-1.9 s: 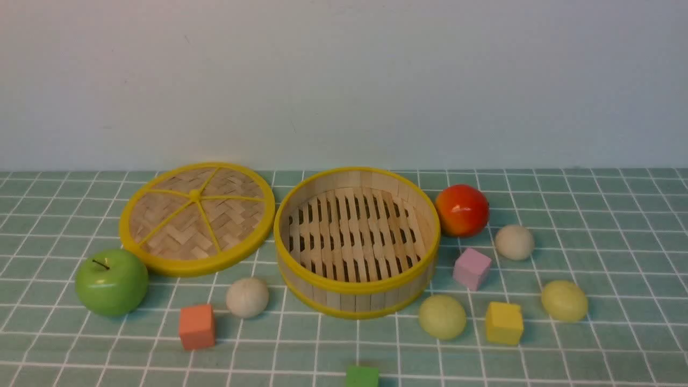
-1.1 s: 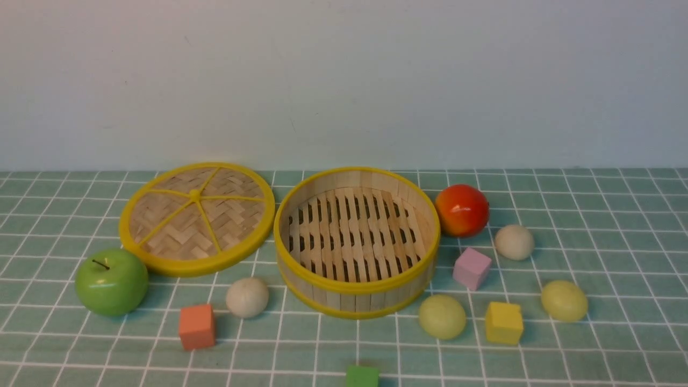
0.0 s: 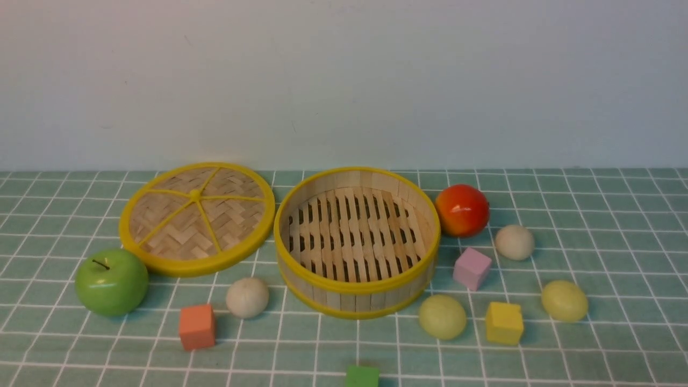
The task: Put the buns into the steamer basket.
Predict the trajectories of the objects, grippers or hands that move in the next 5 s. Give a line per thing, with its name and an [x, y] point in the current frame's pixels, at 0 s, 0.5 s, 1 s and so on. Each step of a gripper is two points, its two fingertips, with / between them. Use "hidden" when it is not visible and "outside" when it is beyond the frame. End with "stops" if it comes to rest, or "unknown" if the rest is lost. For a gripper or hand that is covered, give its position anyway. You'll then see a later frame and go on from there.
yellow bun: [564, 301] [564, 301] [564, 301] [564, 301] [564, 301] [564, 301] [563, 304] [570, 273] [509, 265] [448, 256] [398, 248]
robot's right gripper: outside outside outside [669, 239]/outside [596, 267]/[620, 269] [558, 281]/[579, 284] [554, 294]/[571, 297] [568, 269]/[570, 269] [423, 207]/[424, 207] [401, 239]/[404, 239] [391, 237]/[415, 235]

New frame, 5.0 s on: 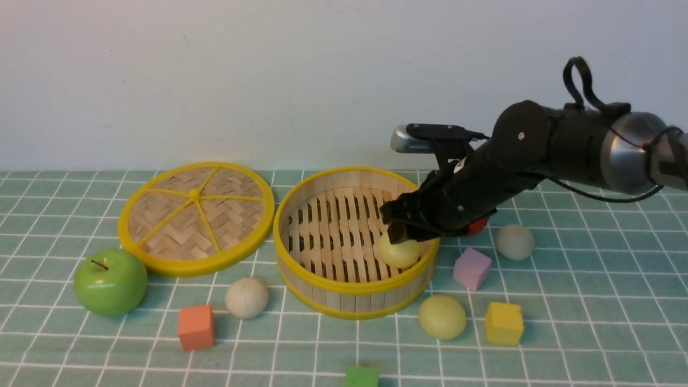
yellow bun: [442, 317] [442, 317] [442, 317] [442, 317] [442, 317] [442, 317] [442, 317] [442, 320] [444, 321] [424, 278] [379, 236]
robot's right gripper: [391, 237]/[415, 235] [430, 214]/[457, 209] [468, 275]/[491, 270] [468, 271]/[491, 265] [468, 271]/[491, 265] [475, 278]/[497, 271] [440, 303]/[461, 296] [431, 315]/[451, 309] [439, 315]/[442, 314] [455, 303]/[457, 302] [348, 223]/[350, 222]

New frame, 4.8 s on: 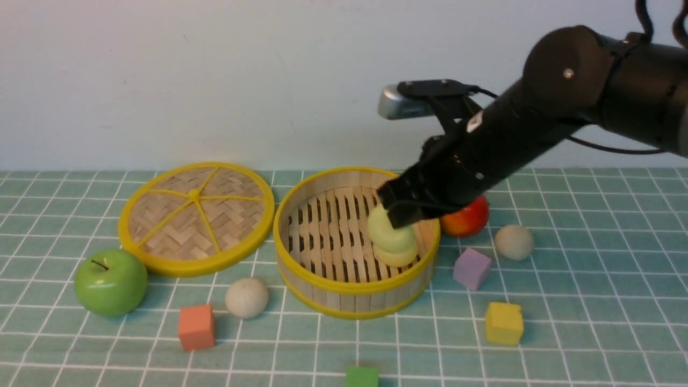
yellow bun: [391, 228] [356, 251] [337, 263] stops
white bun: [515, 242] [515, 242] [515, 242] [515, 242] [515, 242] [494, 221] [449, 176] [390, 198] [384, 214] stops
robot's right gripper: [397, 222]/[399, 222] [336, 253]/[342, 252] [334, 235]/[365, 226] [489, 193]/[515, 191] [508, 223]/[532, 222] [509, 234]/[522, 234] [500, 166]/[503, 166] [383, 197]/[386, 196] [391, 169]/[418, 166] [594, 104]/[594, 104] outside

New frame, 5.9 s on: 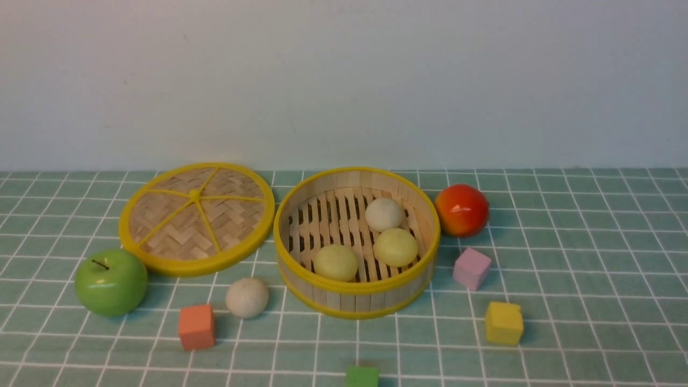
robot's left gripper: outside outside outside outside outside outside outside [62, 327]/[86, 311] [194, 276]/[216, 270] [245, 281]/[267, 284] [232, 279]/[253, 282]

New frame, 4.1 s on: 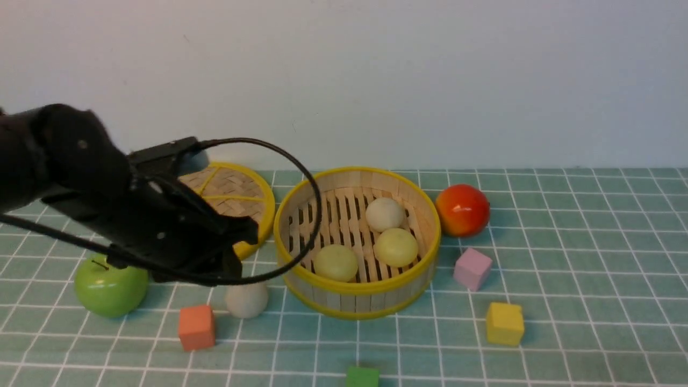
white bun: [247, 298] [247, 298] [248, 299] [250, 300] [279, 262] [325, 200] [324, 211] [324, 223] stops
robot's left gripper: [215, 277]/[237, 273] [234, 277]/[256, 281] [234, 282]/[255, 285] [256, 293]/[258, 294] [274, 211]/[274, 211] [327, 190]/[328, 190] [315, 213]/[336, 213] [261, 172]/[306, 169] [95, 338]/[100, 337] outside [32, 350]/[32, 350]

